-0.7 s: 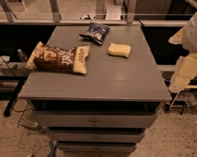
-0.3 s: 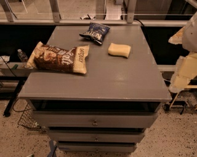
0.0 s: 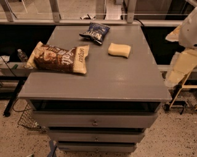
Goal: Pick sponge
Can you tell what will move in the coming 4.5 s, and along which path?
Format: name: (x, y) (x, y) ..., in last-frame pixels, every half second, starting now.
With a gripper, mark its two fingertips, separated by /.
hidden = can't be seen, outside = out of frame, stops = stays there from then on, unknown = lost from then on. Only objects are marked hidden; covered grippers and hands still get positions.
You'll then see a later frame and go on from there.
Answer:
yellow sponge: (119, 50) (119, 50) (119, 50) (119, 50) (119, 50) (119, 50) (119, 50) (117, 51) (113, 51) (110, 49)
robot gripper: (168, 85)/(166, 38) (155, 75)/(158, 36) (143, 68)/(152, 36) (133, 63)/(146, 36) (126, 59)/(141, 37) (123, 58)/(137, 38) (121, 59)/(133, 41) (119, 58)/(127, 45) (117, 56)/(121, 48) (116, 53)/(119, 46)

